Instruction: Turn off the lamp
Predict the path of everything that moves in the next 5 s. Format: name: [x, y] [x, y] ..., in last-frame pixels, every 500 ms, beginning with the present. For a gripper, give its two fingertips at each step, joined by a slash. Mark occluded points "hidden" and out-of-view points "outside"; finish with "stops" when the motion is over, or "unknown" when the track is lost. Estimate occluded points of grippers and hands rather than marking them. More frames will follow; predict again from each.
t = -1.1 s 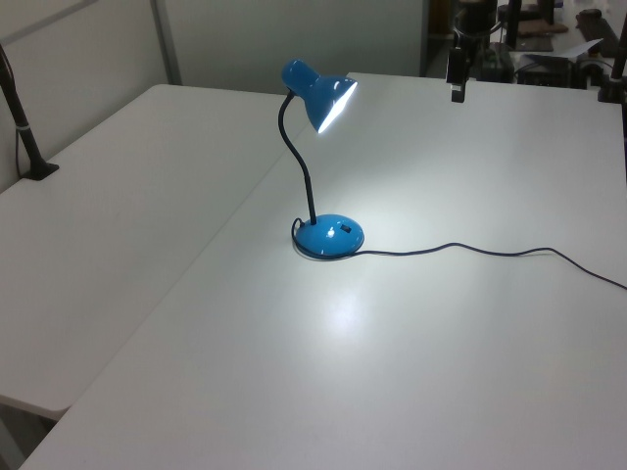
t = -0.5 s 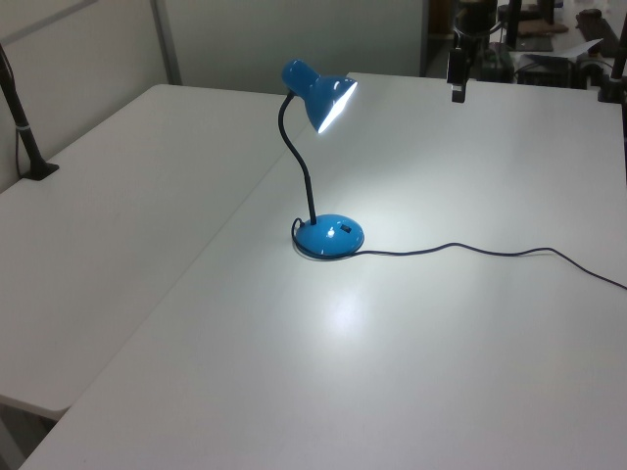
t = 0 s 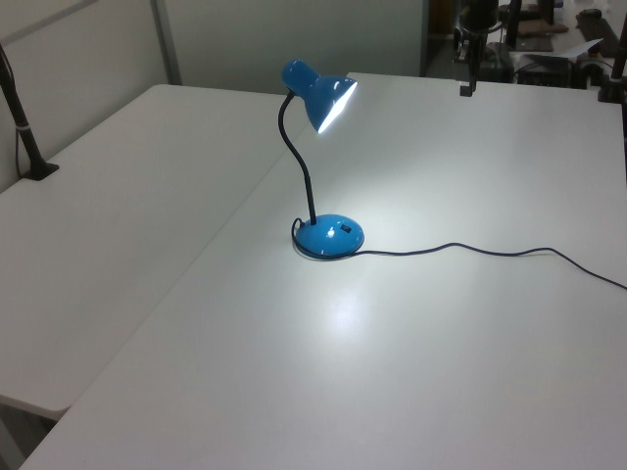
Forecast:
gripper: [470, 91]/[466, 97] [468, 94]/[468, 94] [461, 102]/[461, 103] [419, 156]/[419, 156] [390, 200]/[389, 201] [366, 223]/[366, 223] [354, 227]/[354, 227] [347, 228]/[346, 228] [348, 230]/[348, 230] [368, 239]/[368, 240] [412, 204]/[411, 206]

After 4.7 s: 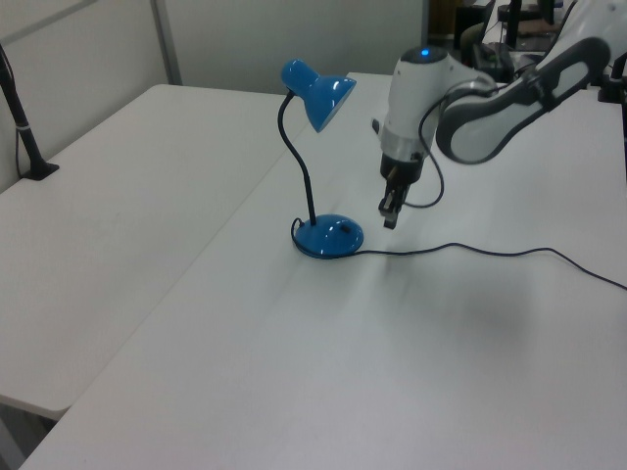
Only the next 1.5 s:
gripper: [386, 229]/[386, 230] [432, 179]/[431, 182] [461, 112]/[452, 125] [470, 86]/[454, 110]

